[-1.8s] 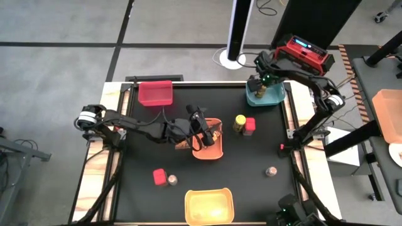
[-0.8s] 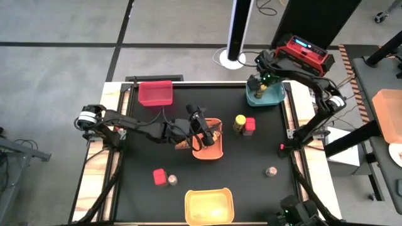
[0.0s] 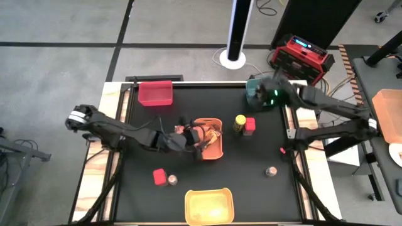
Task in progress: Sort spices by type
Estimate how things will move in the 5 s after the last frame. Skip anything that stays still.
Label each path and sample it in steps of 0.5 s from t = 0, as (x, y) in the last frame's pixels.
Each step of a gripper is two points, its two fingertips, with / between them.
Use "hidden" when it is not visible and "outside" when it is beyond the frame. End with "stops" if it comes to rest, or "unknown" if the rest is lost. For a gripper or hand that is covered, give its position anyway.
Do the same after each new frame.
left gripper: (203, 124)/(207, 143) (175, 127)/(175, 144) (165, 151)/(158, 168) (167, 159)/(157, 174) (169, 167)/(157, 180) (171, 173)/(157, 185) (170, 174)/(157, 185) stops
right gripper: (253, 104)/(257, 90) (244, 129)/(244, 113) (243, 134)/(242, 118) stops

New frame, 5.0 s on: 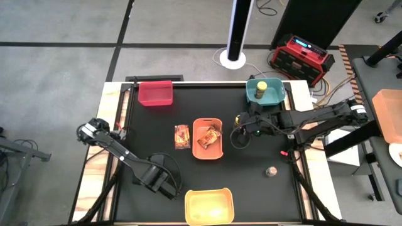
left gripper: (168, 176)/(158, 184) (168, 176)/(158, 184) (168, 176)/(158, 184) (168, 176)/(158, 183) (168, 176)/(158, 183) (168, 176)/(158, 183) (165, 169)/(156, 178) (181, 154)/(174, 166) (197, 173)/(188, 183) (209, 188)/(200, 198) (209, 195)/(199, 203)
right gripper: (241, 134)/(240, 119) (241, 134)/(240, 119) (241, 134)/(240, 119) (241, 134)/(240, 119) (241, 134)/(240, 119) (241, 134)/(240, 119) (242, 132)/(242, 117) (256, 132)/(259, 117) (260, 133)/(268, 119) (264, 134)/(274, 121) (263, 134)/(274, 121)

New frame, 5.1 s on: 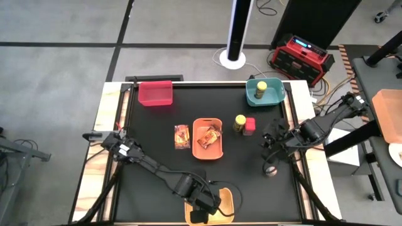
left gripper: (209, 196)/(199, 205) (207, 197)/(197, 206) (205, 198)/(195, 206) (206, 197)/(194, 206) (207, 196)/(193, 208) (206, 193)/(189, 206) (194, 182)/(179, 196) (182, 171)/(168, 185) (173, 164)/(160, 177) (175, 168)/(164, 180) (177, 173)/(167, 183)
right gripper: (263, 134)/(274, 121) (263, 134)/(274, 121) (263, 134)/(274, 121) (263, 134)/(274, 121) (263, 134)/(274, 121) (263, 134)/(274, 121) (260, 135)/(273, 122) (257, 135)/(272, 123) (254, 135)/(271, 123) stops

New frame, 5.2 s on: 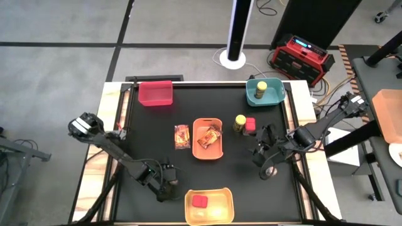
small silver-capped shaker: (172, 180) (172, 177) (173, 154) (173, 123) hidden hidden hidden hidden hidden hidden hidden
left gripper: (178, 175)/(169, 185) (176, 174)/(170, 180) (176, 150)/(171, 158) (168, 105)/(169, 112) (159, 85)/(163, 91) (160, 87)/(165, 93) stops

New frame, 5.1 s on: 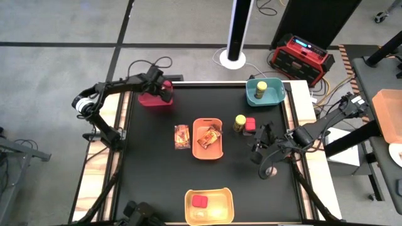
left gripper: (161, 89)/(165, 95) (161, 89)/(165, 96) (161, 89)/(165, 96) (161, 89)/(165, 96) (161, 88)/(166, 97) (160, 86)/(167, 97) (161, 84)/(169, 96) (165, 81)/(173, 94) (169, 98)/(174, 112) (173, 120)/(175, 135) (178, 142)/(175, 158)
right gripper: (256, 131)/(271, 121) (256, 131)/(271, 121) (256, 131)/(271, 121) (256, 131)/(271, 121) (256, 131)/(271, 121) (256, 131)/(271, 121) (255, 131)/(271, 121) (255, 131)/(271, 121) (254, 136)/(267, 125) (253, 142)/(263, 131) (252, 148)/(259, 136)

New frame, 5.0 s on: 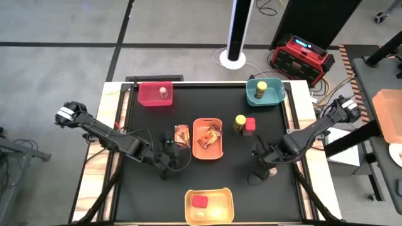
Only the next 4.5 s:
left gripper: (178, 142)/(175, 158) (177, 139)/(177, 153) (176, 136)/(179, 149) (176, 136)/(181, 147) (175, 135)/(182, 145) (175, 136)/(181, 147) (174, 138)/(180, 149) (174, 138)/(180, 148) (175, 139)/(180, 147) (175, 138)/(180, 144)
right gripper: (252, 148)/(259, 136) (251, 136)/(259, 124) (250, 129)/(258, 117) stops

